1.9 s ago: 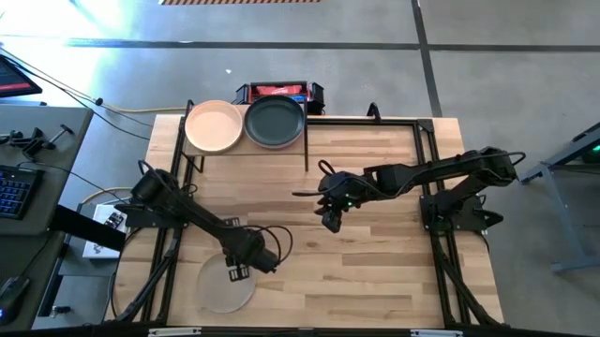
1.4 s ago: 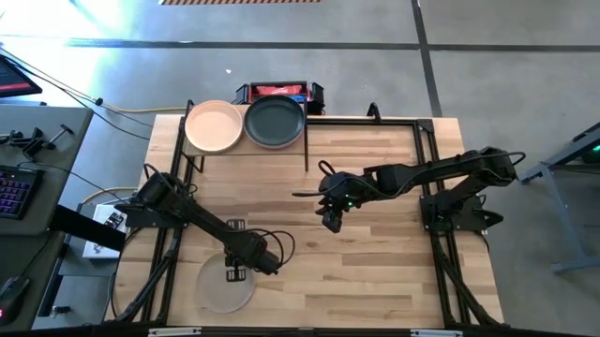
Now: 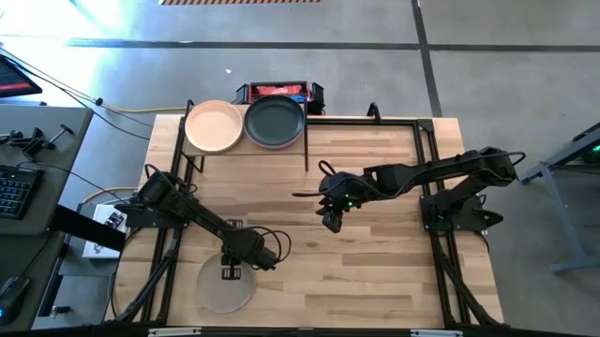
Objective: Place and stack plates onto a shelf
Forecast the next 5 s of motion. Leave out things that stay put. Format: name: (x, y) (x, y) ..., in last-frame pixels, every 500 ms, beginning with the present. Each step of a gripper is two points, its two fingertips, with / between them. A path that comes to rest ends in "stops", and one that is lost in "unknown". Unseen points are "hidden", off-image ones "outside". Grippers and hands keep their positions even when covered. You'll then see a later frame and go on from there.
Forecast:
light grey plate: (226, 283) (227, 283) (228, 284) (239, 251) (243, 211) (235, 159) (222, 124) (214, 119) stops
robot's left gripper: (227, 248)/(226, 255) (229, 251)/(229, 257) (227, 252)/(227, 252) (229, 238)/(229, 238) (219, 201)/(219, 201) (209, 166)/(209, 166) (196, 136)/(196, 136) (188, 135)/(189, 135) (190, 137)/(192, 136) (196, 141)/(200, 139) (190, 154)/(195, 152)

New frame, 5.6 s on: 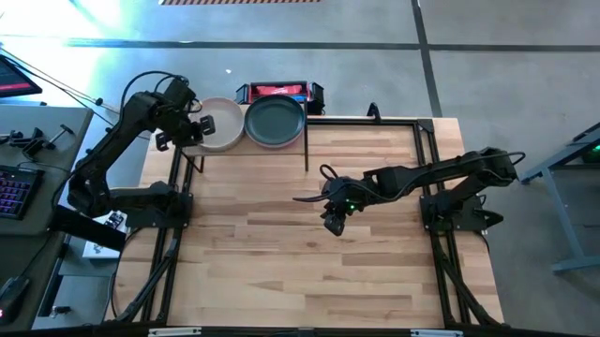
robot's left gripper: (197, 144)/(202, 143) (197, 146)/(201, 144) (189, 138)/(193, 138) (181, 132)/(184, 134) (206, 146)/(207, 149) (208, 152)/(208, 156) (215, 146)/(217, 149) (219, 145)/(221, 148) (218, 141)/(220, 145) (214, 136)/(216, 139) (214, 136)/(216, 139)
robot's right gripper: (321, 216)/(324, 209) (321, 216)/(324, 209) (315, 210)/(318, 203) (307, 181)/(311, 174) (309, 151)/(315, 145) (309, 161)/(314, 156) (319, 169)/(324, 164) (324, 171)/(329, 166) (342, 180)/(347, 175) (363, 182)/(367, 176) (368, 185)/(372, 178)

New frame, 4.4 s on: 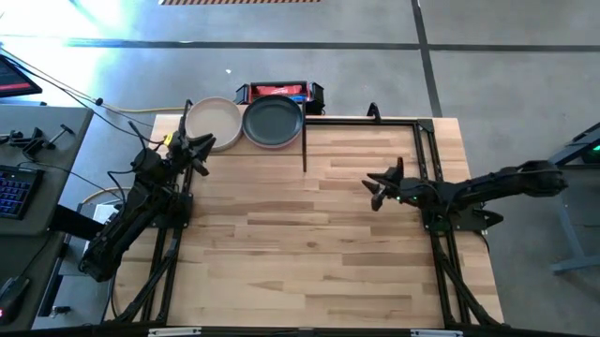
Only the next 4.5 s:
robot's left gripper: (214, 136)/(216, 139) (214, 136)/(216, 139) (216, 138)/(218, 141) (230, 163)/(231, 167) (232, 193)/(230, 197) (235, 202)/(233, 207) stops
robot's right gripper: (361, 180)/(365, 174) (366, 183)/(371, 177) (368, 189)/(371, 182) (370, 182)/(373, 176) (380, 170)/(382, 164) stops

